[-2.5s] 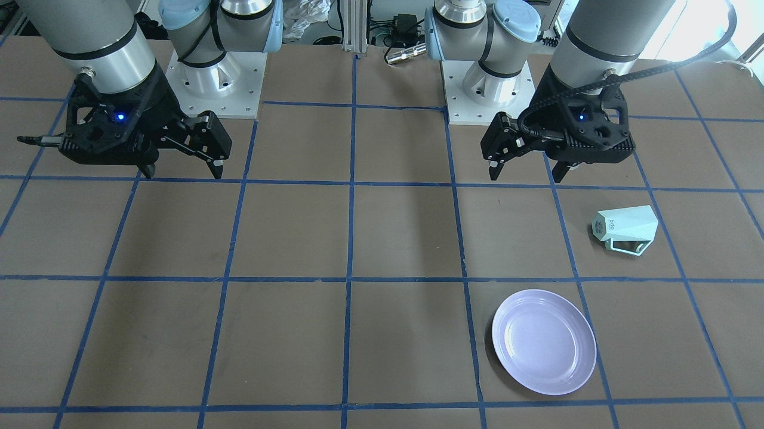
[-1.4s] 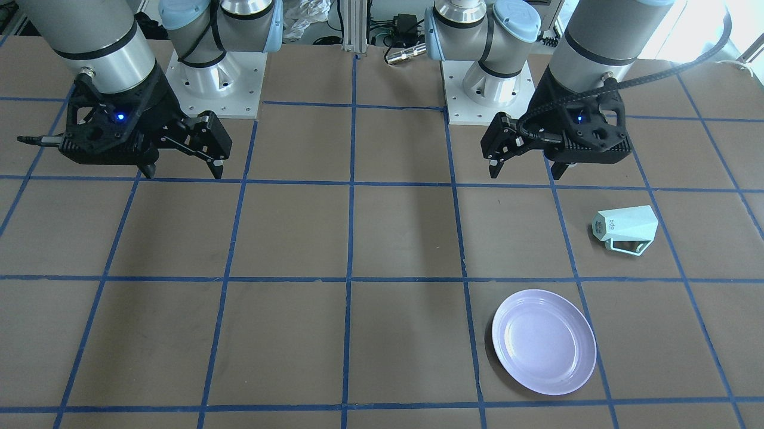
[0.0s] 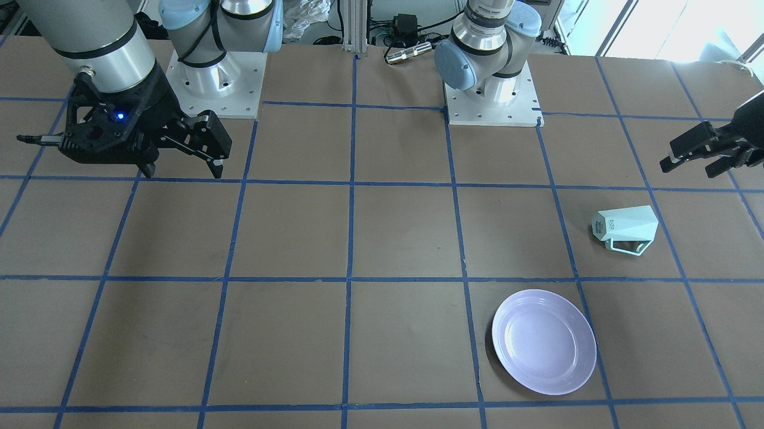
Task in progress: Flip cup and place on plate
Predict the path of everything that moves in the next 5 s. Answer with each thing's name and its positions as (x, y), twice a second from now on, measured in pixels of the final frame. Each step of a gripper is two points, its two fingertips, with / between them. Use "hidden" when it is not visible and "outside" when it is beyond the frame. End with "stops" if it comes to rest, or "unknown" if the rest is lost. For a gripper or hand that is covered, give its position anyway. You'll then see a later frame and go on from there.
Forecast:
mint green faceted cup: (625, 228) (625, 228) (625, 228) (625, 228) (625, 228) (625, 227) (624, 227) (627, 225) (630, 223) (620, 235) (601, 257)
robot's left gripper: (704, 173)/(662, 168) (698, 195)/(670, 187) (681, 210)/(663, 201) (665, 215)/(656, 206) (650, 217)/(645, 206) (638, 221)/(637, 210) (627, 220)/(627, 216) (634, 213)/(634, 212) (635, 209)/(635, 207) (610, 223)/(608, 221) (583, 250)/(580, 248)

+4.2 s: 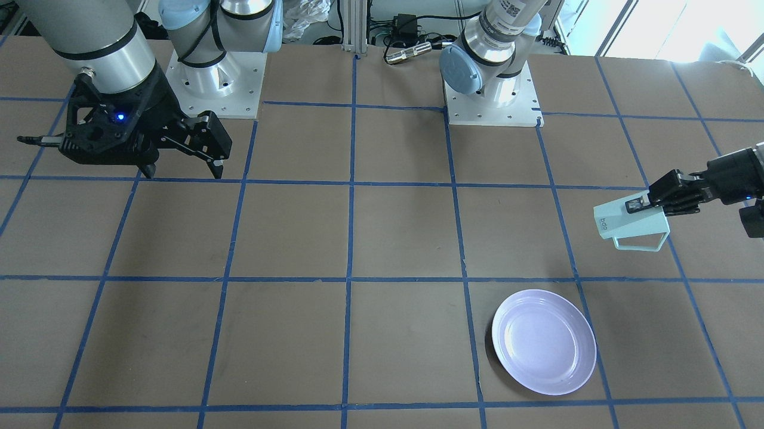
mint green faceted cup: (632, 222) (612, 244) (593, 266) (573, 288) (567, 301) (561, 313) (556, 324) stops
robot's left gripper: (627, 210)/(625, 209) (598, 236)/(595, 235) (575, 256)/(571, 255) (561, 272)/(557, 271) (552, 289)/(549, 287) (543, 314)/(539, 312) (540, 316)/(537, 314) (535, 314)/(531, 312) (561, 312)/(522, 294) (574, 271)/(524, 253) (566, 211)/(510, 200)

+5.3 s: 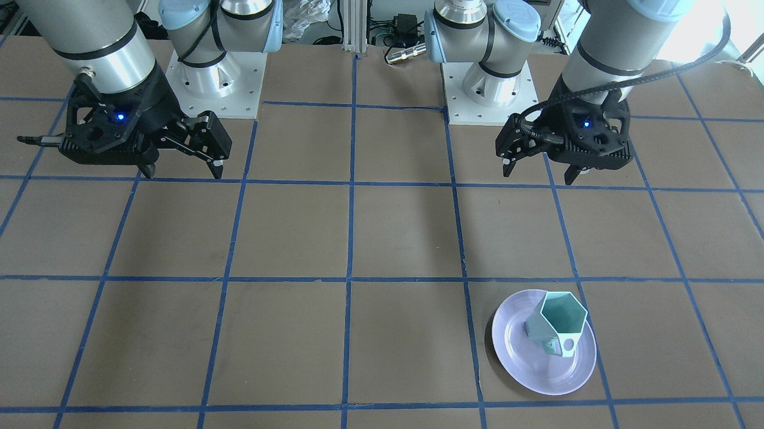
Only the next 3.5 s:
robot's left gripper: (563, 182)/(507, 174) (555, 167)/(498, 162) (553, 165)/(496, 160) stops

